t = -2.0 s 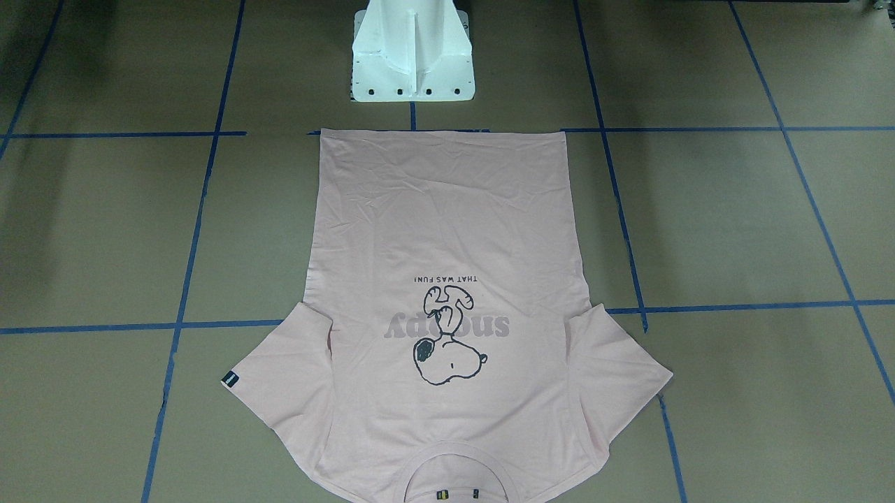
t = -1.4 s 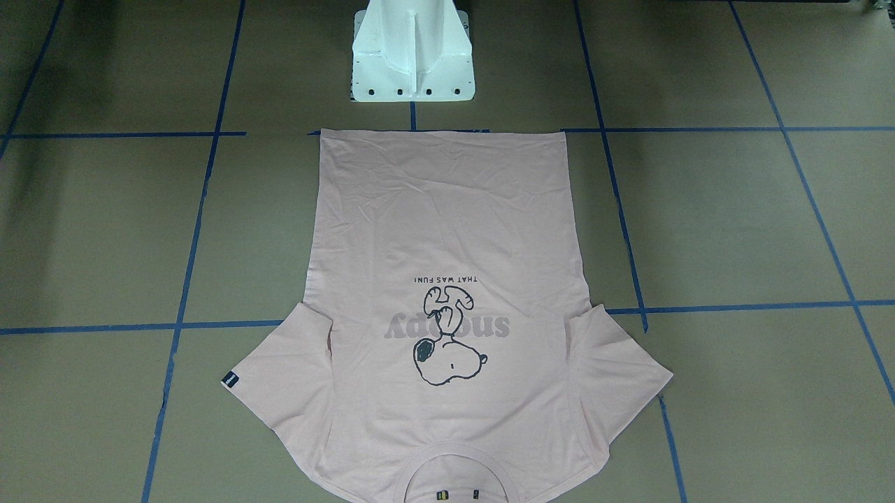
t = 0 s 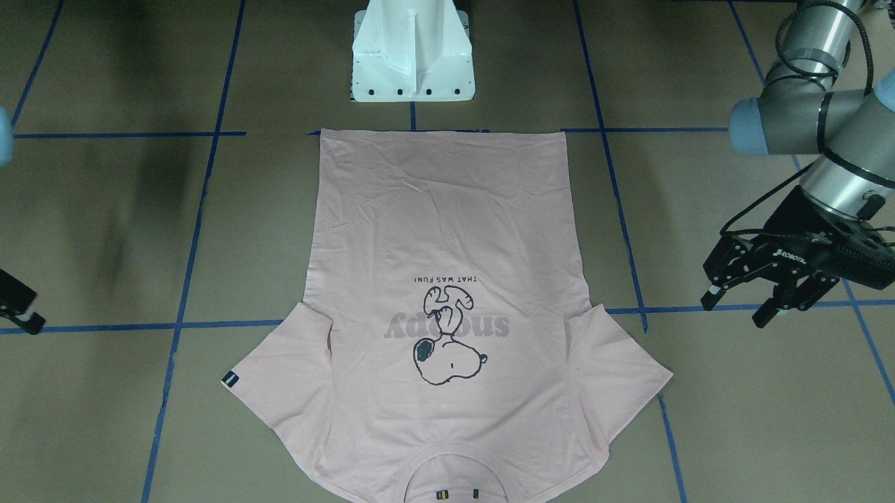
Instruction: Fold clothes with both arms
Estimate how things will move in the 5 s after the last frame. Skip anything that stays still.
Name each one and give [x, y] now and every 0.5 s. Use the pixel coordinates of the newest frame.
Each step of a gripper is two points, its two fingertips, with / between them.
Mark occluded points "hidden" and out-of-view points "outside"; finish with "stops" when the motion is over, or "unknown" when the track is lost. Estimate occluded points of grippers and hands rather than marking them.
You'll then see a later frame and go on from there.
robot's left gripper: [754, 323]/[705, 306] [732, 325]/[687, 312] [730, 323]/[683, 309] stops
robot's right gripper: [28, 327]/outside [178, 362]/[128, 357] [228, 387]/[187, 381] [245, 394]/[207, 389] [246, 390]/[213, 386] [244, 387]/[218, 385] [238, 383]/[237, 383] [282, 365]/[281, 365] [343, 363]/[342, 363] [352, 371]/[349, 370] [363, 387]/[328, 374]

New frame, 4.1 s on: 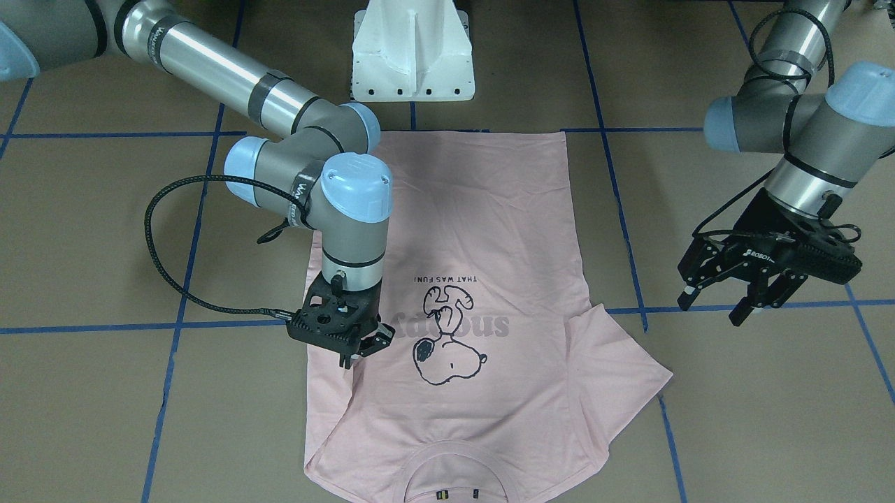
robot's left gripper: [730, 322]/[682, 308] [731, 323]/[682, 308] [728, 327]/[676, 313] [722, 351]/[677, 343] [698, 372]/[664, 369] [684, 378]/[656, 376] [677, 375]/[651, 374] [669, 376]/[657, 375] [651, 373]/[651, 373] [602, 369]/[602, 369] [542, 362]/[541, 362]
robot's right gripper: [348, 365]/[347, 365] [354, 375]/[347, 372] [357, 388]/[311, 373] [261, 387]/[201, 384] [191, 374]/[131, 379] [181, 370]/[121, 376] stops

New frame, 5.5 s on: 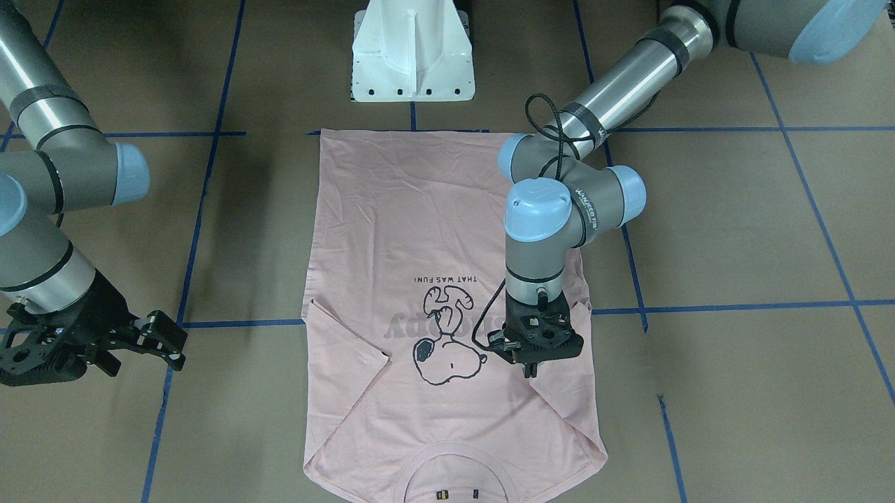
robot's left gripper: [530, 374]/[527, 374] [538, 341]/[499, 337] [550, 272]/[497, 255] [544, 204]/[498, 189] [550, 161]/[519, 159] [567, 146]/[542, 146] [573, 137]/[549, 138] [568, 137]/[549, 137] [566, 137]/[550, 138] stops
robot's right gripper: [181, 366]/[121, 372] [217, 331]/[158, 332] [312, 222]/[263, 218] [346, 145]/[308, 141] [349, 125]/[317, 121] stops

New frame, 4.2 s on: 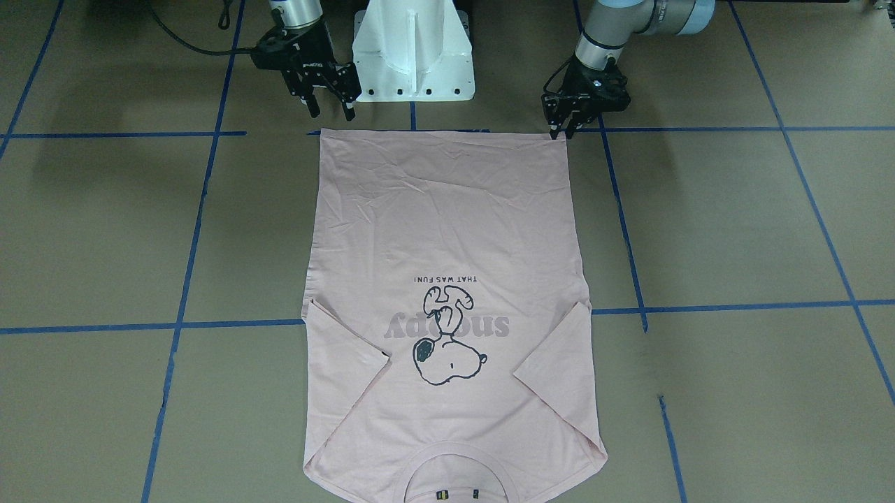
pink Snoopy T-shirt: [449, 327] [449, 327] [449, 327] [449, 327] [449, 327] [449, 327] [449, 327] [447, 322] [442, 311] [438, 300] [432, 283]
robot's left gripper: [566, 137]/[551, 138] [564, 139]/[553, 139] [558, 139]/[556, 139] [556, 138]/[555, 138] [555, 137]/[554, 137] [556, 137]/[555, 137] [556, 137]/[555, 137] [555, 137]/[554, 137] [549, 132]/[548, 132] [530, 83]/[529, 83] [525, 16]/[524, 16]
robot's right gripper: [352, 121]/[319, 118] [352, 121]/[319, 118] [352, 121]/[319, 118] [354, 126]/[327, 123] [349, 140]/[325, 135] [343, 141]/[318, 135] [341, 141]/[318, 136] [332, 140]/[329, 139] [328, 137]/[328, 137] [306, 92]/[306, 91] [279, 30]/[279, 30]

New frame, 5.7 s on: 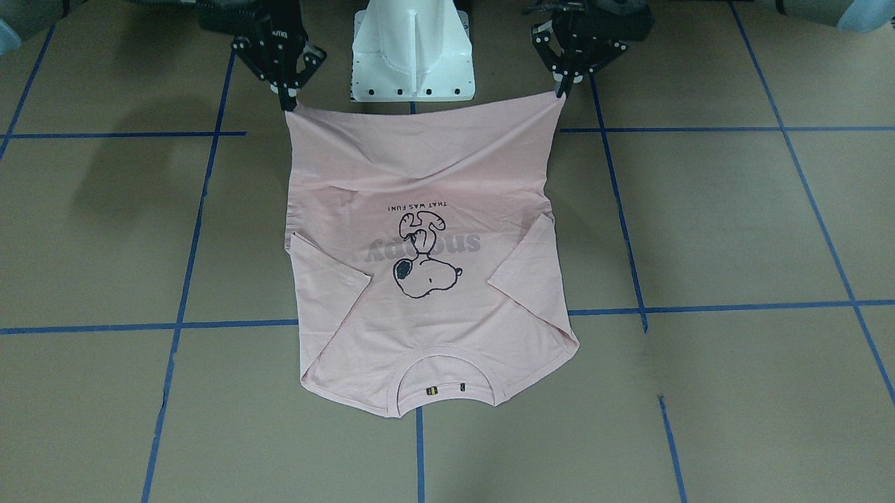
pink Snoopy T-shirt: [425, 260] [431, 285] [435, 302] [434, 302] [434, 302] [434, 302] [434, 302] [434, 302] [441, 306] [461, 316] [483, 333]
robot's left gripper: [562, 99]/[561, 99] [587, 199]/[586, 199] [598, 302]/[597, 302] [598, 335]/[596, 335] [613, 320]/[576, 315] [609, 241]/[558, 231] [561, 219]/[533, 217] [556, 219]/[536, 219] [544, 216]/[542, 216] [578, 239]/[577, 239] [656, 351]/[655, 351]
robot's right gripper: [291, 113]/[290, 113] [275, 225]/[275, 225] [283, 336]/[283, 336] [293, 373]/[291, 373] [326, 373]/[280, 363] [300, 338]/[243, 332] [295, 329]/[237, 324] [294, 329]/[236, 324] [293, 329]/[235, 323] [288, 330]/[231, 324] [284, 330]/[227, 323]

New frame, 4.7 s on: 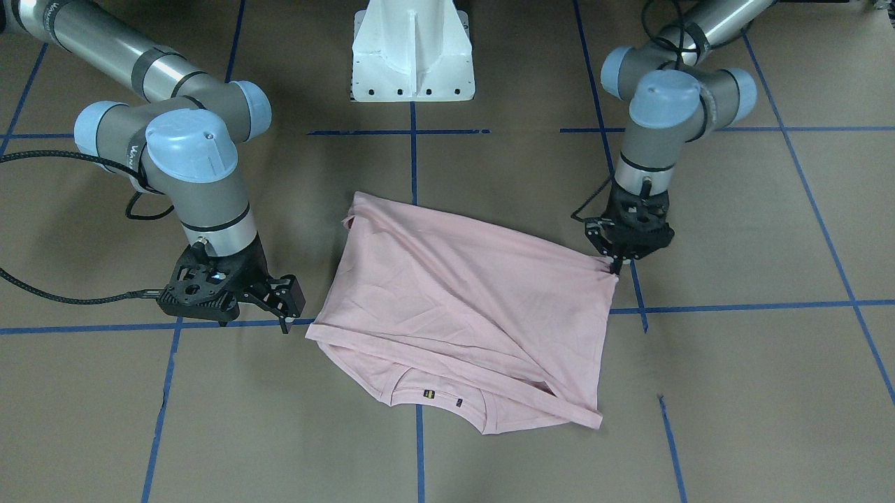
pink Snoopy T-shirt: [468, 320] [490, 340] [511, 359] [529, 376] [529, 376] [529, 376] [528, 375] [517, 369] [505, 362] [488, 345] [450, 296]
robot's left gripper: [612, 271]/[611, 271] [665, 392]/[665, 392] [706, 445]/[696, 443] [728, 423]/[676, 406] [733, 408]/[672, 387] [733, 405]/[672, 385] [733, 405]/[672, 385] [734, 405]/[673, 384] [734, 405]/[673, 384] [732, 405]/[670, 384] [722, 396]/[661, 374]
robot's right gripper: [287, 330]/[230, 324] [282, 330]/[225, 323] [283, 327]/[227, 319] [343, 325]/[296, 310] [411, 312]/[370, 295] [425, 301]/[387, 286] [422, 296]/[393, 284] [414, 292]/[398, 285] [404, 288]/[402, 287] [374, 258]/[372, 257] [369, 187]/[366, 186]

